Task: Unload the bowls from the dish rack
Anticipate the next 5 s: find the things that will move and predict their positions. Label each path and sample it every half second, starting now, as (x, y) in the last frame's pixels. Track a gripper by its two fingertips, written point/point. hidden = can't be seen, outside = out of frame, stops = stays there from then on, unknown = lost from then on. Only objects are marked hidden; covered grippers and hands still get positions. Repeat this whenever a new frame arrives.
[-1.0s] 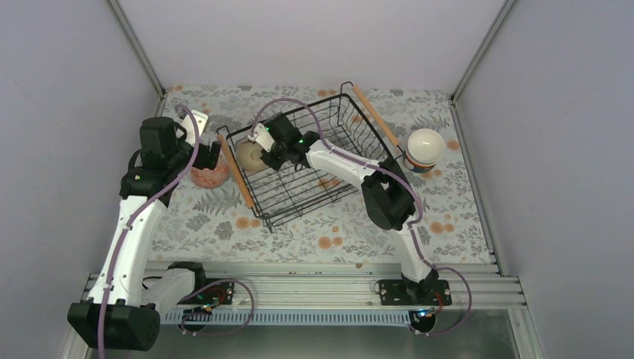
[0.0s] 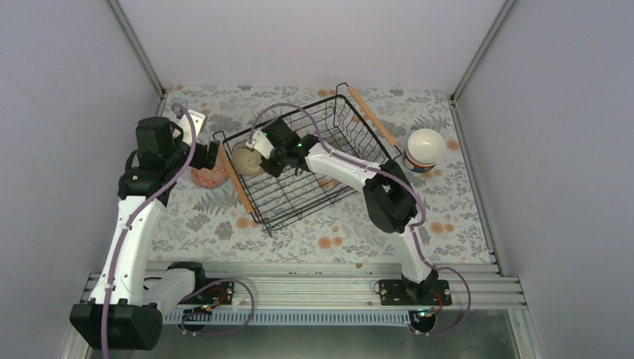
beige bowl: (248, 161) (247, 160) (247, 160) (247, 160) (247, 160) (247, 159) (247, 159) (247, 159) hidden (266, 164) hidden
robot's right gripper: (262, 163)/(264, 160) (265, 166)/(267, 163) (256, 169)/(257, 166) (258, 178)/(259, 174) (255, 170)/(257, 166) (255, 162)/(256, 159) (257, 169)/(258, 165) (261, 172)/(262, 169) (273, 186)/(274, 182) (263, 176)/(268, 158) (264, 181)/(266, 173)

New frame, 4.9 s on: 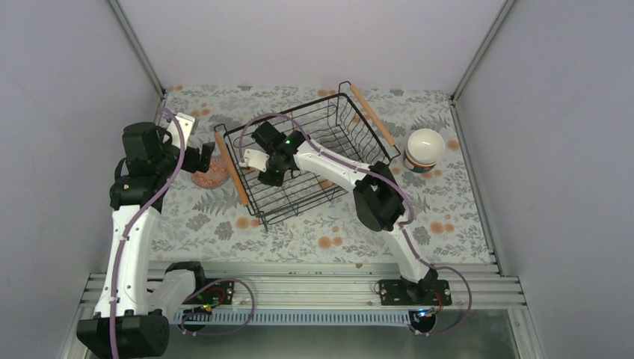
robot's right gripper: (263, 185)/(266, 172) (268, 171)/(269, 167) (322, 94)/(326, 91) (417, 108)/(421, 107) (418, 144)/(422, 143) (415, 144)/(419, 144) (412, 146)/(416, 145) (409, 147)/(413, 145) (404, 142)/(427, 132) (372, 131)/(399, 108) (361, 155)/(385, 135)

